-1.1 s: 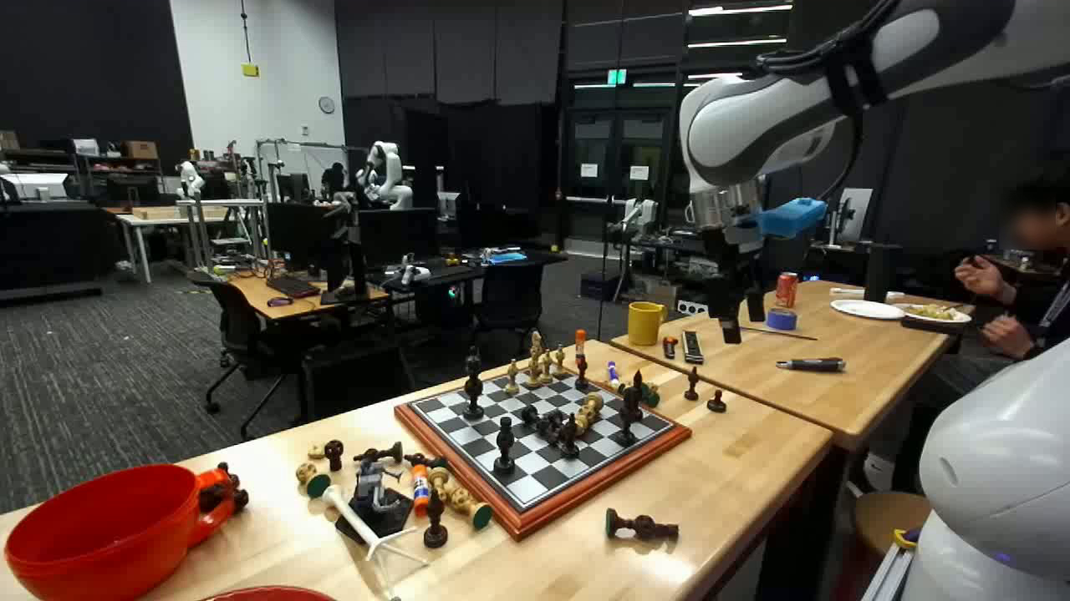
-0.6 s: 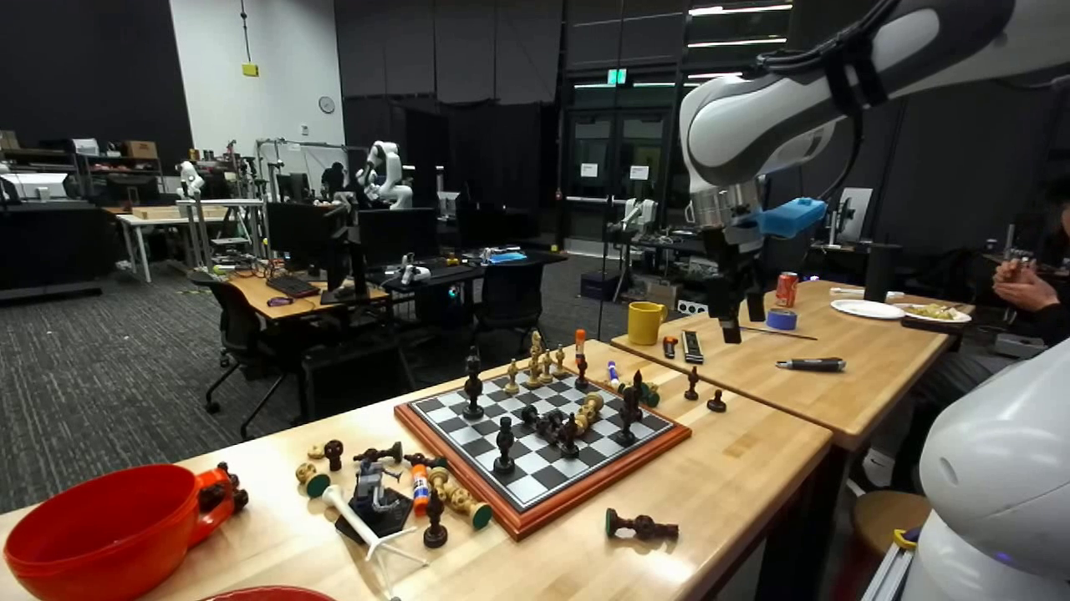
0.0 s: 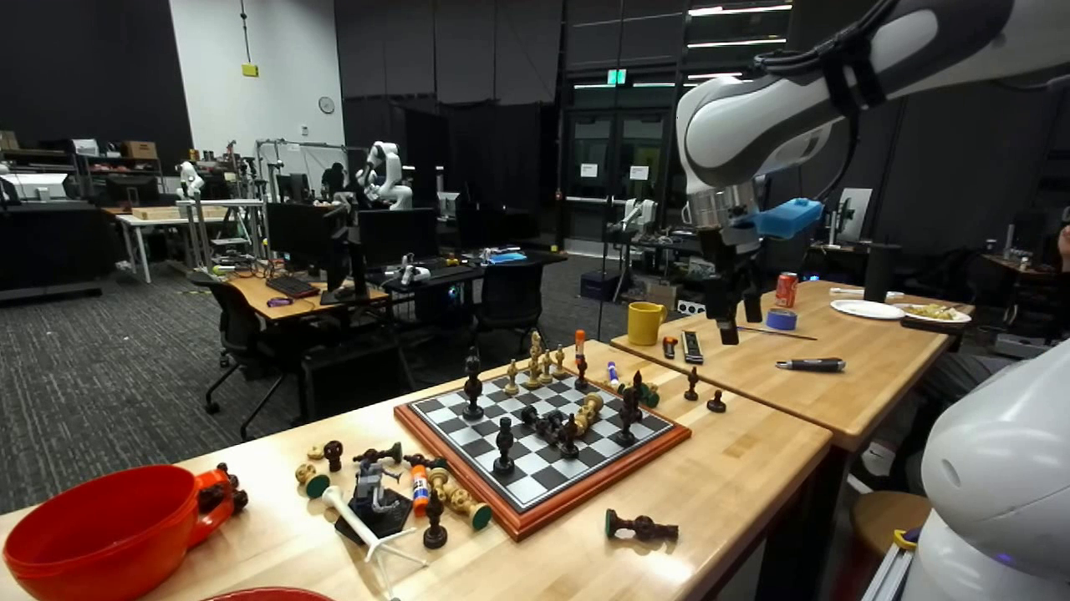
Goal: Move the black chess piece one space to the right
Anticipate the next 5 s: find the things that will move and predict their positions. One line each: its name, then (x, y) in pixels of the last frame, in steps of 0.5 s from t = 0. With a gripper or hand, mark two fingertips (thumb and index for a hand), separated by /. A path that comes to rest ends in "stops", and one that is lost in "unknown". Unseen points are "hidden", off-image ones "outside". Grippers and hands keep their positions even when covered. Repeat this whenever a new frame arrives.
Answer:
robot gripper: (729, 344)/(754, 322) (674, 353)/(691, 328) (603, 375)/(616, 348) (545, 388)/(558, 360) (518, 394)/(533, 365) (512, 409)/(529, 379) (504, 431)/(524, 400) (502, 445)/(520, 415) (500, 452)/(513, 424) (500, 445)/(507, 432) (509, 448)/(516, 437)
human hand on the right: outside outside (999, 307)/(990, 316) (968, 331)/(955, 339) (988, 334)/(968, 341) (998, 336)/(978, 342) outside outside outside outside outside

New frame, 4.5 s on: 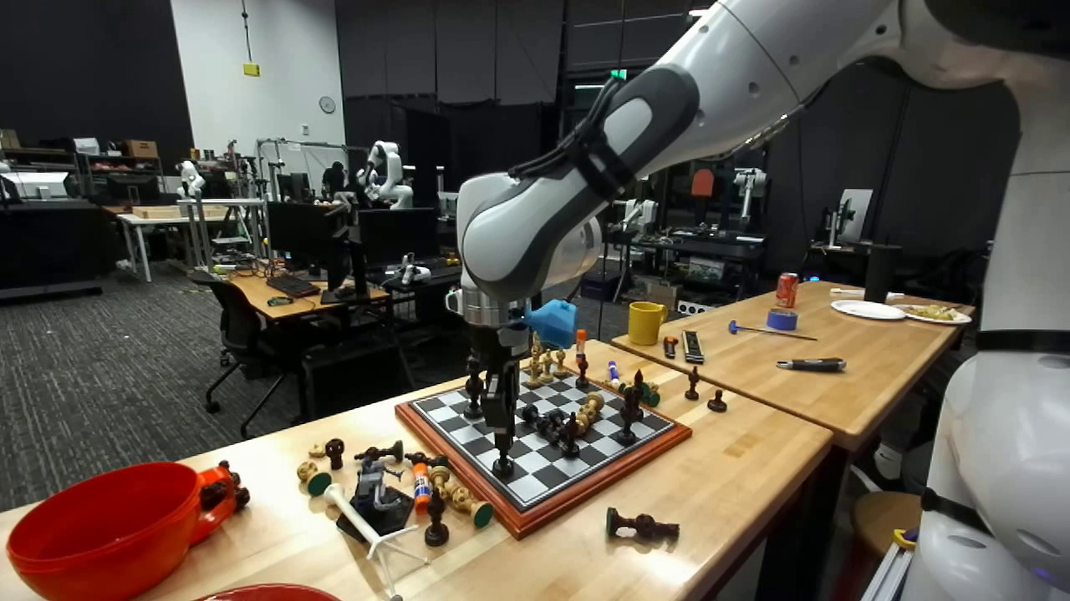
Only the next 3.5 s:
black chess piece: (503, 447) (512, 452) (520, 456) (525, 460) stops
robot gripper: (500, 444)/(507, 432) (510, 449)/(516, 437) (519, 453)/(525, 441) (523, 457)/(529, 445) (524, 460)/(531, 441) (527, 447)/(539, 418) (543, 384)/(564, 356) (552, 368)/(579, 344)

